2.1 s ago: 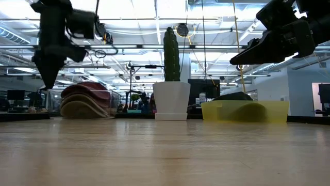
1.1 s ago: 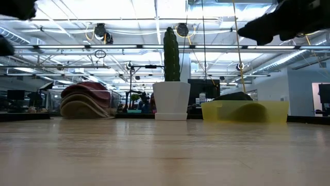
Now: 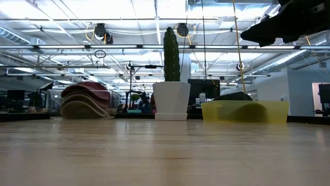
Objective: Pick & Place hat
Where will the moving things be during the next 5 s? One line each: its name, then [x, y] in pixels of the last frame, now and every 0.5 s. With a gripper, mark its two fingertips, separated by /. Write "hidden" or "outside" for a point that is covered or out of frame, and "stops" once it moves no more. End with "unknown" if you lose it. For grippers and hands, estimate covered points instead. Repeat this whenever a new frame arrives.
dark gray baseball cap: hidden hidden [114, 98] [180, 104] [209, 114] [209, 114] [209, 114] [209, 114] [208, 114] [205, 114] [204, 114]
robot's left gripper: outside outside [119, 94]/[119, 93] [188, 96]/[188, 95] [207, 84]/[213, 80] [174, 45]/[177, 42] [143, 5]/[142, 1] outside outside outside outside
robot's right gripper: [247, 30]/[242, 34] [248, 31]/[242, 35] [248, 31]/[242, 35] [250, 37]/[244, 40] [252, 43]/[246, 46] [236, 53]/[232, 55] [210, 68]/[206, 68] [205, 92]/[200, 83] [208, 113]/[202, 97] [211, 99]/[209, 90] [216, 104]/[214, 98]

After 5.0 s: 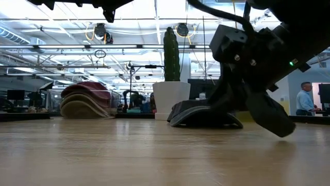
dark gray baseball cap: [204, 114] [204, 114] [203, 114] [204, 110] [203, 112] [207, 100] [211, 84] [219, 71] [241, 70] [250, 71] [249, 73]
robot's left gripper: outside outside outside outside [135, 0]/outside stops
robot's right gripper: [216, 104]/[214, 98] [212, 111]/[211, 100] [213, 109]/[212, 100] [218, 118]/[216, 109] [220, 117]/[217, 108] [216, 103]/[215, 94] [218, 90]/[218, 89] [229, 32]/[229, 32] [243, 37]/[243, 37] [252, 52]/[252, 52] [251, 45]/[251, 45]

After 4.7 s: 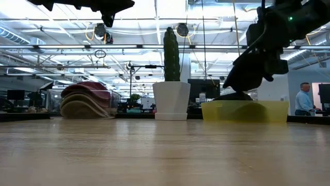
dark gray baseball cap: [250, 71] [248, 74] [243, 79] [237, 84] [239, 93] [241, 89] [241, 96] [241, 96] [241, 96] [241, 97] [240, 99]
robot's right gripper: [251, 49]/[251, 49] [252, 49]/[252, 49] [244, 72]/[244, 72] [240, 60]/[240, 60] [247, 75]/[247, 74] [247, 63]/[249, 57] [238, 39]/[244, 32] [227, 26]/[234, 21] [218, 60]/[220, 61] [245, 73]/[250, 73] [241, 87]/[247, 85]

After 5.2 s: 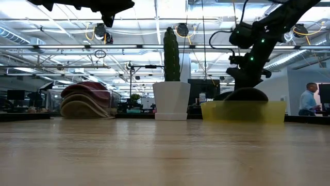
dark gray baseball cap: [240, 99] [240, 98] [240, 98] [238, 99] [235, 102] stops
robot's left gripper: [135, 3]/outside [135, 4]/outside [135, 5]/[133, 1] [135, 5]/[134, 0] [135, 6]/[134, 1] [135, 6]/[134, 1] [135, 6]/[134, 1] [135, 6]/[134, 1] [134, 2]/outside outside [104, 2]/outside
robot's right gripper: [240, 89]/[246, 88] [234, 88]/[240, 85] [235, 72]/[240, 71] [245, 88]/[251, 88] [244, 104]/[249, 102] [243, 85]/[248, 84] [238, 94]/[244, 92] [244, 108]/[250, 106] [241, 82]/[246, 83] [238, 57]/[238, 62] [248, 52]/[247, 54]

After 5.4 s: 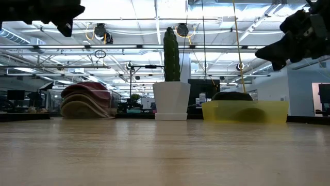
robot's left gripper: [87, 8]/[83, 3] [81, 23]/[76, 18] [76, 34]/[71, 29] [82, 45]/[79, 41] [81, 45]/[77, 41] [78, 45]/[75, 41] [81, 46]/[77, 42] [77, 44]/[77, 44] stops
robot's right gripper: [259, 48]/[258, 49] [261, 49]/[260, 49] [264, 48]/[264, 48] [266, 51]/[266, 51] [260, 45]/[260, 45] [259, 52]/[259, 52] stops

